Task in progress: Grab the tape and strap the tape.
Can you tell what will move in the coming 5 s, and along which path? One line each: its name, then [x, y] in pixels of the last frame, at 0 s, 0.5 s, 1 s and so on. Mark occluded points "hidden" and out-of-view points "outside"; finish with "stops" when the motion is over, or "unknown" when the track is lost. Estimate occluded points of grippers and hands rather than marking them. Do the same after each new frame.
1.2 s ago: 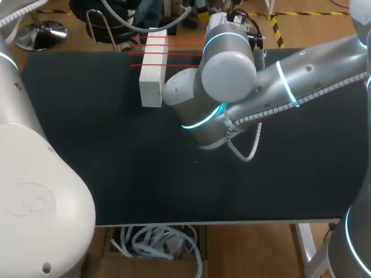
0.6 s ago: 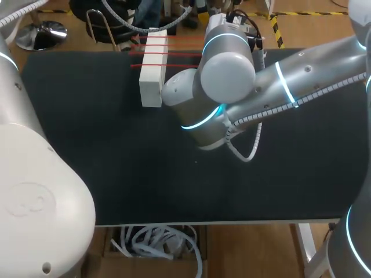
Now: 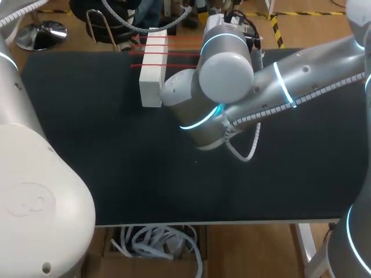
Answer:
robot's right gripper: [236, 24] [233, 24] [230, 26] [227, 26] [225, 24] [223, 23] [221, 22] [219, 22] [221, 22] [237, 22] [277, 25]

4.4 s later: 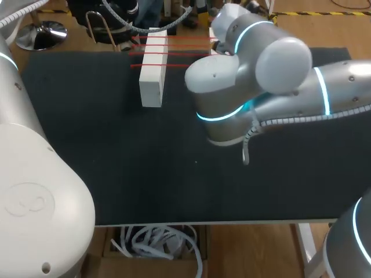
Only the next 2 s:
thin red tie strip: [211, 36] [211, 38] [212, 40] [204, 30] [196, 20]
robot's left gripper: [205, 19] [205, 19] [205, 19] [205, 19] [156, 17]
robot's right gripper: [230, 22] [272, 25] [275, 20] [276, 23] [276, 23]

